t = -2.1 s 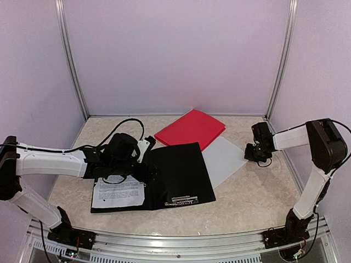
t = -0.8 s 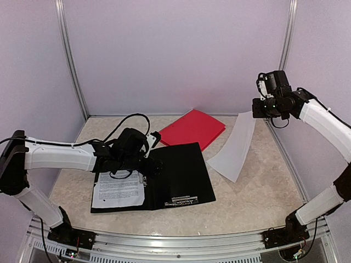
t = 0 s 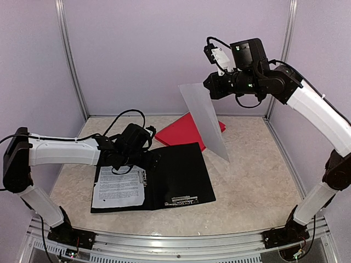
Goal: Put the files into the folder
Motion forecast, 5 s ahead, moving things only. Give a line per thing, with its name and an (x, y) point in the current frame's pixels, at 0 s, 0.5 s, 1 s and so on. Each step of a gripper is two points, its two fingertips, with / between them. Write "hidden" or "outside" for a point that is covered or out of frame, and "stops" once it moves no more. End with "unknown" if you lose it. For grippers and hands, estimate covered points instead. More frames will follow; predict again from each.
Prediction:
blank white paper sheet: (205, 121) (183, 142) (194, 153) (197, 151) (207, 154) (204, 154) (199, 154) (197, 151) stops
robot's left gripper: (138, 151)/(159, 160) (131, 151)/(153, 158) (129, 150)/(151, 158) (137, 154)/(158, 162) (162, 156)/(177, 157) (169, 159)/(184, 157) (162, 161)/(177, 160) (156, 143)/(168, 148) (168, 127)/(173, 135) (171, 129)/(175, 136) (177, 130)/(178, 135)
robot's right gripper: (205, 84)/(205, 84) (195, 100)/(195, 100) (213, 116)/(213, 116) (219, 114)/(219, 114) (217, 119)/(217, 119) (207, 128)/(207, 128) (198, 122)/(198, 122) (204, 111)/(204, 111) (206, 113)/(206, 113) (207, 112)/(207, 112) (208, 110)/(208, 110)

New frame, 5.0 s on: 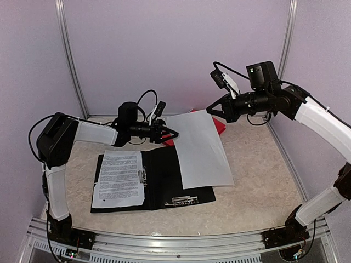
blank white paper sheet: (200, 150) (198, 150) (192, 152) (183, 156) (180, 161) (178, 165) (180, 168) (180, 170) stops
robot's left gripper: (177, 130)/(177, 135) (176, 137)/(176, 137) (170, 138)/(170, 138) (164, 140)/(164, 140) (160, 140)/(161, 140) (162, 146)/(162, 146) (163, 152)/(163, 151) (162, 154)/(163, 153) (161, 152)/(163, 151) (162, 154)/(163, 153) (161, 155)/(162, 154)
robot's right gripper: (208, 110)/(208, 110) (211, 110)/(211, 110) (211, 121)/(211, 121) (207, 127)/(211, 124) (210, 133)/(214, 131) (212, 137)/(216, 134) (212, 138)/(216, 136) (212, 139)/(216, 137) (213, 141)/(216, 139) stops

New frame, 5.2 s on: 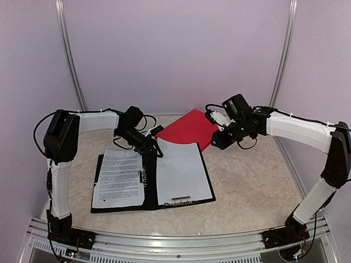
blank white paper sheet: (182, 172) (181, 173) (181, 173) (181, 174) (181, 174) (181, 174) (181, 174) (181, 174) (181, 174) (183, 175) (188, 173)
robot's left gripper: (159, 157)/(162, 156) (143, 160)/(156, 162) (130, 148)/(149, 153) (107, 147)/(128, 147) (100, 146)/(121, 143) (101, 146)/(122, 143) (102, 147)/(123, 145) (103, 147)/(124, 145) (103, 147)/(124, 146) (103, 147)/(125, 146) (105, 149)/(126, 148)
robot's right gripper: (212, 143)/(215, 141) (210, 145)/(213, 142) (187, 167)/(193, 160) (170, 189)/(174, 182) (157, 207)/(159, 201) (161, 206)/(162, 198) (163, 207)/(164, 201) (165, 207)/(165, 201) (166, 206)/(166, 202) (167, 204)/(167, 203) (170, 200)/(170, 199)

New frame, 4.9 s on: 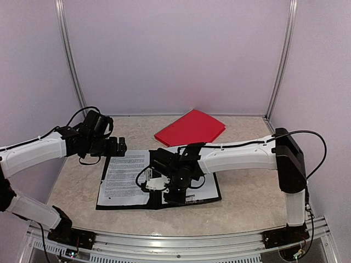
blank white paper sheet: (188, 173) (195, 174) (200, 175) (202, 175) (204, 175) (205, 176) (205, 178) stops
open black folder with printed page: (159, 177) (166, 178) (170, 179) (172, 180) (174, 180) (175, 181) stops
robot's left gripper: (105, 149)/(126, 148) (106, 148)/(127, 148) (109, 149)/(130, 150) (145, 157)/(163, 158) (176, 161)/(191, 158) (185, 172)/(199, 168) (186, 175)/(200, 171) stops
robot's right gripper: (170, 201)/(170, 199) (176, 201)/(176, 199) (181, 202)/(182, 200) (185, 201)/(185, 200) (189, 201)/(189, 199) (189, 201)/(189, 200) (190, 201)/(190, 200) (196, 203)/(197, 200) (202, 202)/(205, 199) (212, 206)/(215, 202) (214, 207)/(217, 203)

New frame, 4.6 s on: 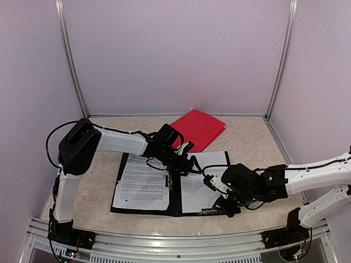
robot's right gripper: (214, 207)/(217, 203) (214, 207)/(218, 203) (214, 205)/(216, 203) (214, 205)/(216, 203) (215, 208)/(217, 207) (215, 207)/(218, 206) (215, 206)/(217, 205) (217, 207)/(217, 207) (217, 208)/(217, 208) (218, 212)/(218, 212) (214, 213)/(214, 213)

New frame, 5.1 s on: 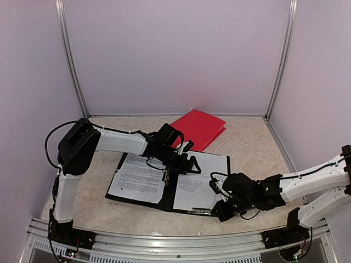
blank white paper sheet: (203, 181) (200, 182) (198, 182) (196, 180) (194, 178) stops
open black folder with printed page: (172, 180) (170, 179) (168, 178) (167, 177) stops
robot's left gripper: (186, 173)/(200, 172) (186, 174)/(200, 173) (185, 174)/(199, 173) (181, 172)/(197, 173) (177, 168)/(194, 170) (173, 169)/(187, 172) (170, 191)/(174, 205) (179, 200)/(178, 214) (179, 204)/(177, 215) (179, 207)/(178, 212) (179, 209)/(178, 212)
robot's right gripper: (213, 213)/(213, 213) (208, 213)/(208, 213) (207, 214)/(207, 214) (204, 214)/(204, 214) (202, 214)/(202, 214) stops

